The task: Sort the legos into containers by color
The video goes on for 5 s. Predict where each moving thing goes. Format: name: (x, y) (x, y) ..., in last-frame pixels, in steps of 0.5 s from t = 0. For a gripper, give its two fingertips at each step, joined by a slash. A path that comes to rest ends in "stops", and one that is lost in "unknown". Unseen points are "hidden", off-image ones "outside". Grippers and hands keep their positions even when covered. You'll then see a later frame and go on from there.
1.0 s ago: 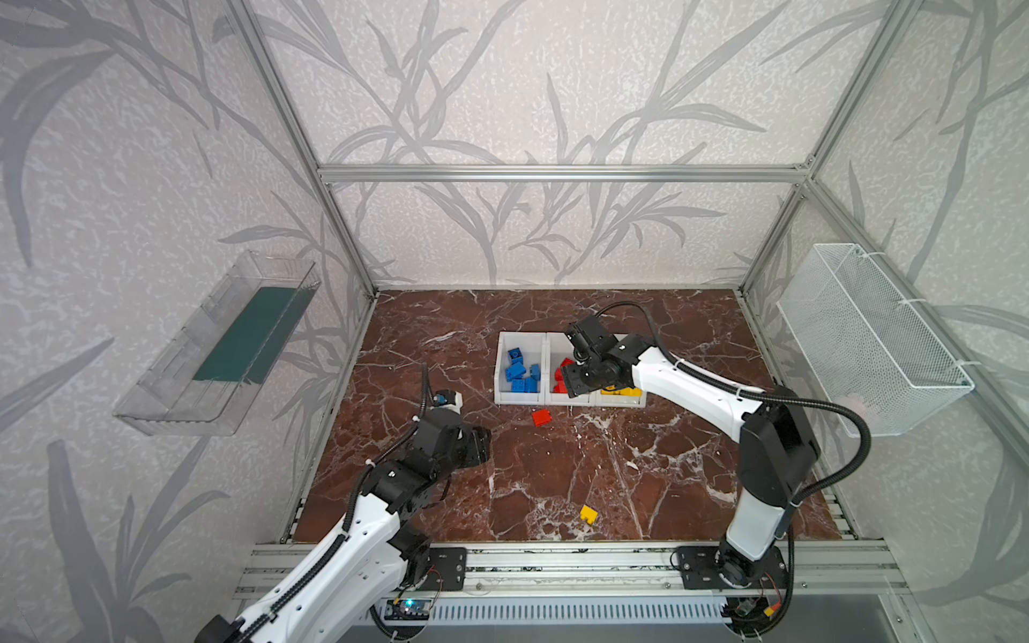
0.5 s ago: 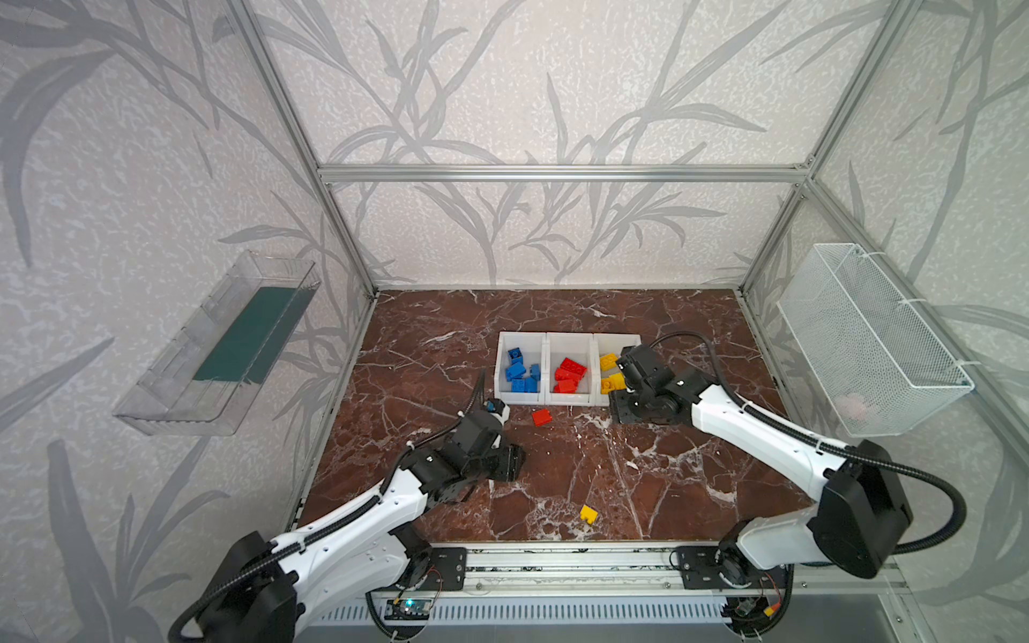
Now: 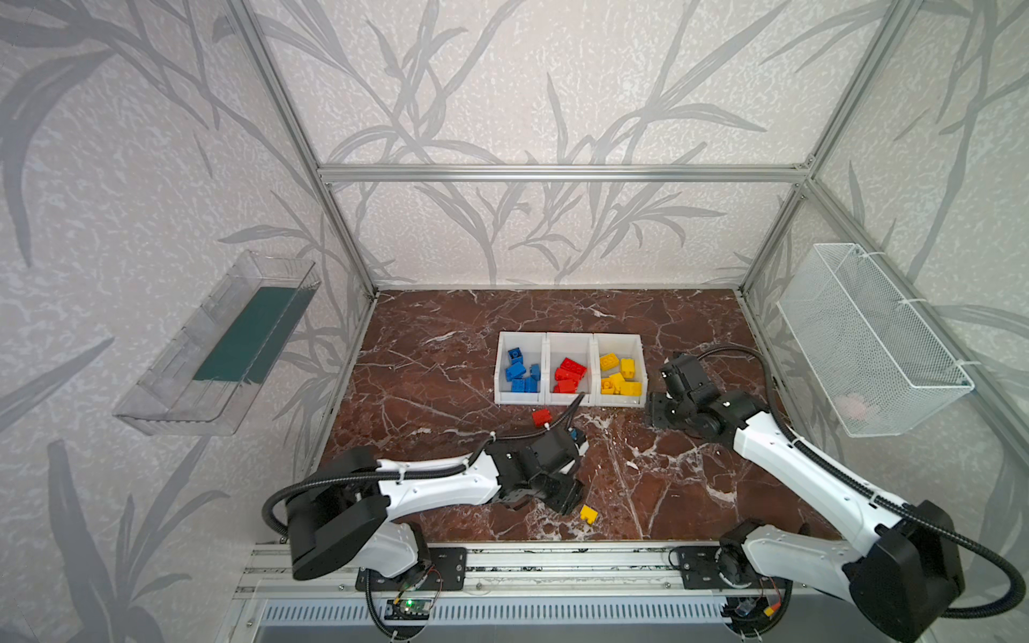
yellow lego brick: (588, 514) hidden hidden hidden hidden hidden (616, 378) stops
left gripper: (585, 490)/(572, 513) (603, 511)/(585, 530) (602, 510)/(586, 527) (613, 457)/(599, 474) (627, 391)/(614, 410) (627, 358)/(618, 376) (589, 357)/(582, 380) (507, 395)/(505, 421) (484, 420)/(484, 448) stops
right gripper: (650, 424)/(650, 399) (653, 428)/(654, 400) (660, 430)/(661, 402) (668, 429)/(669, 401) (674, 428)/(677, 401) (675, 430)/(677, 403) (651, 435)/(650, 408) (571, 443)/(562, 419) (540, 439)/(531, 417) stops

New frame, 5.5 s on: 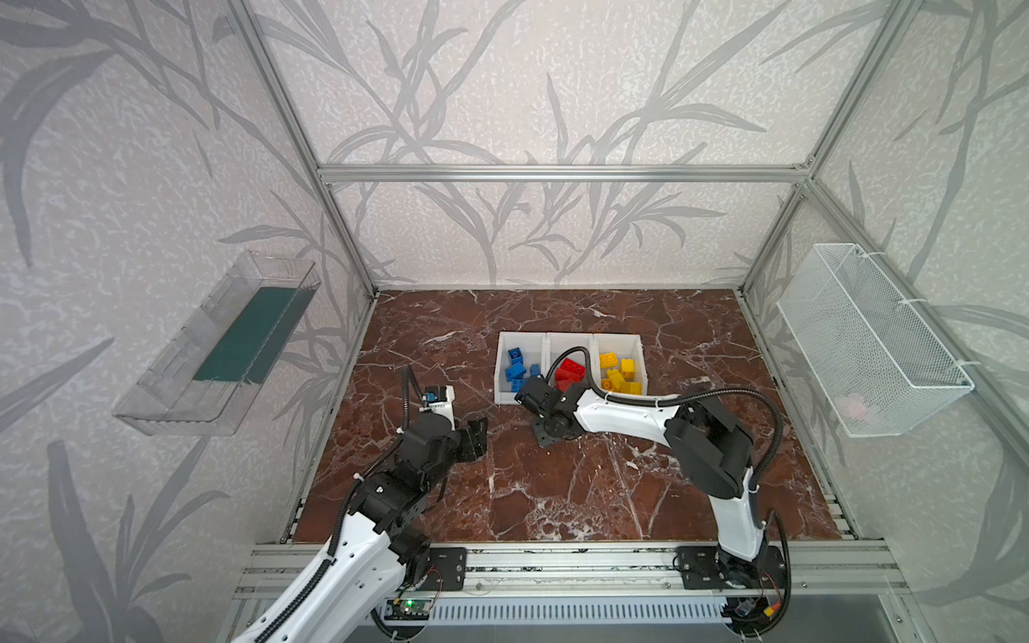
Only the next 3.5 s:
left gripper: (486, 423)/(486, 450) (485, 423)/(485, 450) (484, 423)/(484, 450) (462, 414)/(474, 432) (408, 392)/(450, 386) (388, 385)/(439, 374) (397, 382)/(443, 376) (399, 381)/(445, 376)
right gripper: (542, 442)/(534, 423) (556, 423)/(550, 406) (557, 376)/(552, 357) (582, 374)/(581, 353) (653, 386)/(667, 365) (672, 403)/(691, 383) (663, 401)/(683, 382) (662, 400)/(682, 381)

